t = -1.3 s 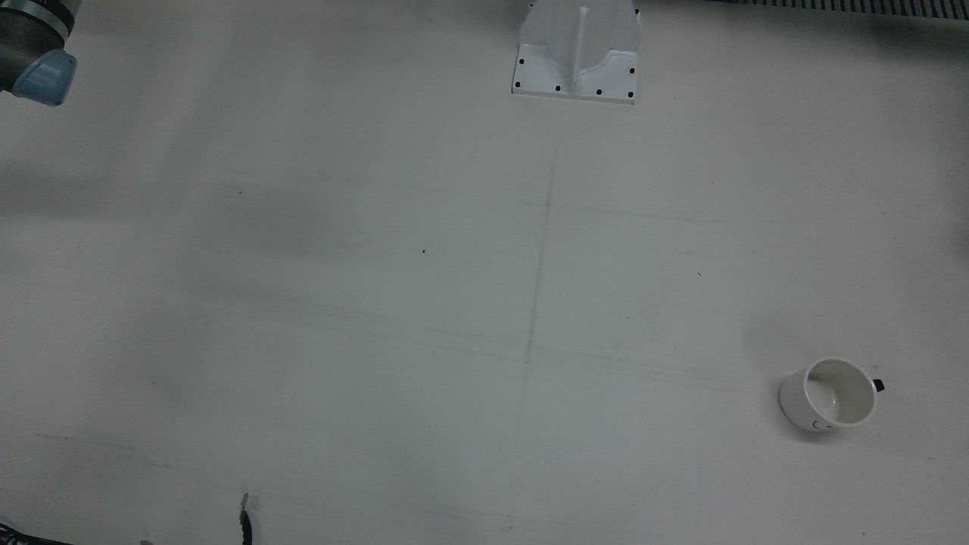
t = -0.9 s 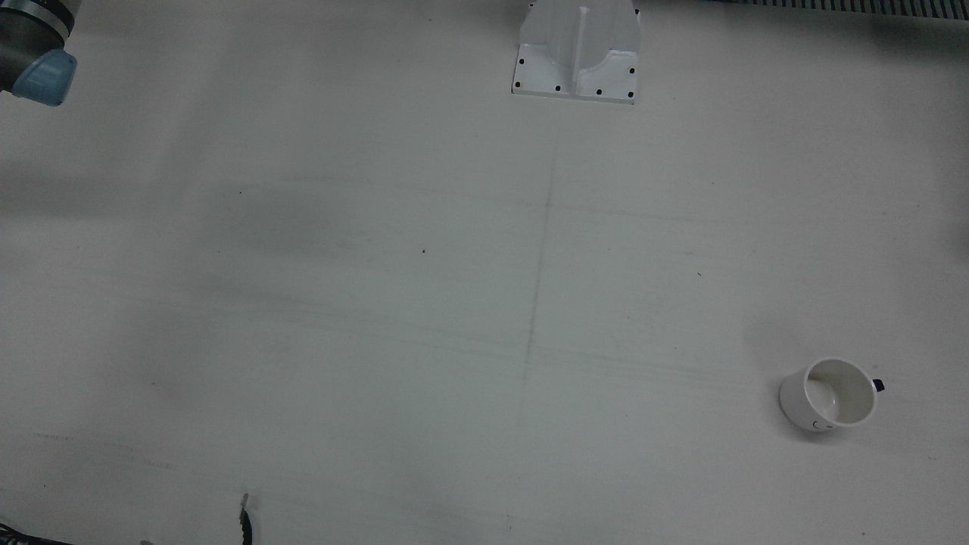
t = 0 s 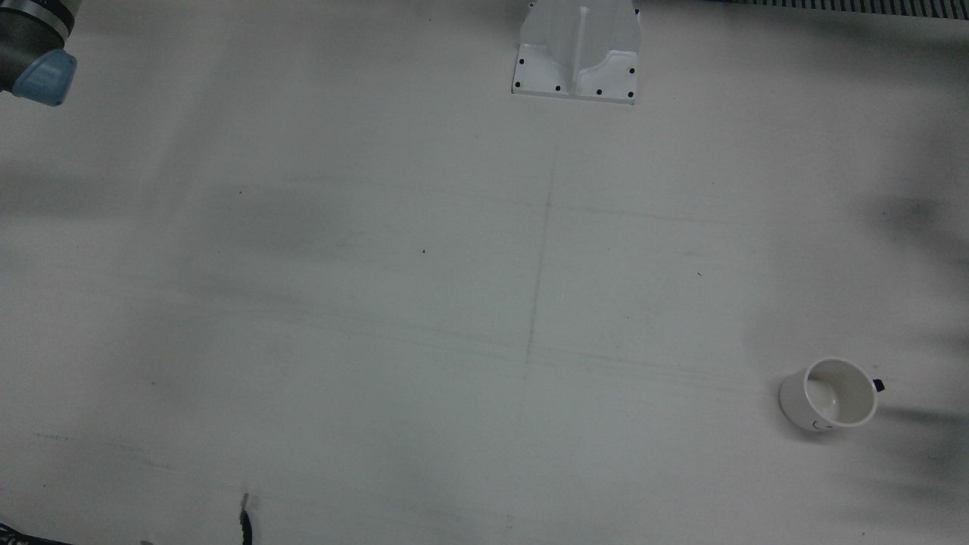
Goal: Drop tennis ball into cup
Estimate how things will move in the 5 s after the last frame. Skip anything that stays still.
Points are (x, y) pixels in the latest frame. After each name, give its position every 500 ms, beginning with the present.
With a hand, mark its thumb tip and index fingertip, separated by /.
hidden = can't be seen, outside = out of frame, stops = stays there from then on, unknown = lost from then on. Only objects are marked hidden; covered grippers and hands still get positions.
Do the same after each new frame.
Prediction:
yellow tennis ball: hidden hidden (944, 383) (917, 377) (891, 370) (868, 367) (853, 369) (839, 371) stops
white mug with black handle: (828, 395) (828, 395) (828, 395) (828, 395) (828, 395) (829, 393) (832, 387) (834, 381) stops
five-fingered robot hand: outside outside (877, 343)/(903, 384) (854, 336)/(875, 377) (831, 329)/(848, 370) (822, 326)/(836, 376) (838, 330)/(853, 406) (855, 335)/(870, 437) (865, 338)/(880, 456) outside outside

